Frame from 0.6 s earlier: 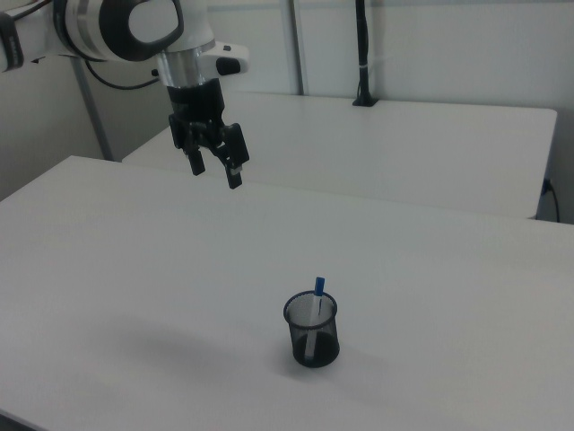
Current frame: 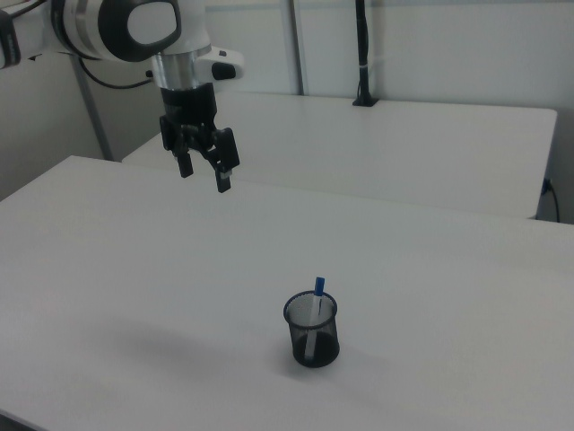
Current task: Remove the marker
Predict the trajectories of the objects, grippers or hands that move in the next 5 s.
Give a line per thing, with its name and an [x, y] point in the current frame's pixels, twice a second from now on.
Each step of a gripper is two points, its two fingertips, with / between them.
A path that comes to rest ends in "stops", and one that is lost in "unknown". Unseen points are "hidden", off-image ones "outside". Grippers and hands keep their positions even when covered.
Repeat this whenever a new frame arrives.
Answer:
gripper: [225, 189]/[191, 176] [224, 190]/[190, 177] [224, 190]/[189, 177] [227, 190]/[190, 177] [230, 191]/[193, 179] [282, 227]/[245, 215] [328, 266]/[292, 253] [334, 283]/[306, 272] [332, 286]/[311, 279] [326, 287]/[314, 282] [324, 285]/[316, 283]

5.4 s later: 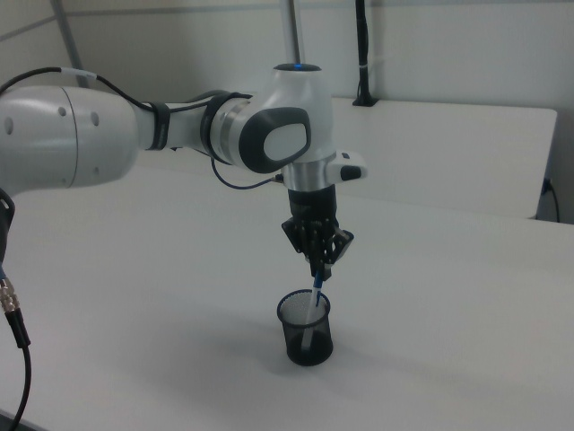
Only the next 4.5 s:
blue and white marker: [313, 312] [280, 288] [247, 264] [214, 243] [192, 276] [170, 308] [177, 313] [181, 314] [185, 315] [187, 315]
gripper: [327, 279]/[319, 276] [327, 233]/[319, 231] [301, 197]/[293, 195] [225, 209]/[217, 207] [186, 255]/[178, 253] [189, 279]/[181, 277] [207, 276]/[189, 271] [218, 232]/[187, 225] [201, 183]/[169, 174] [207, 184]/[176, 173]

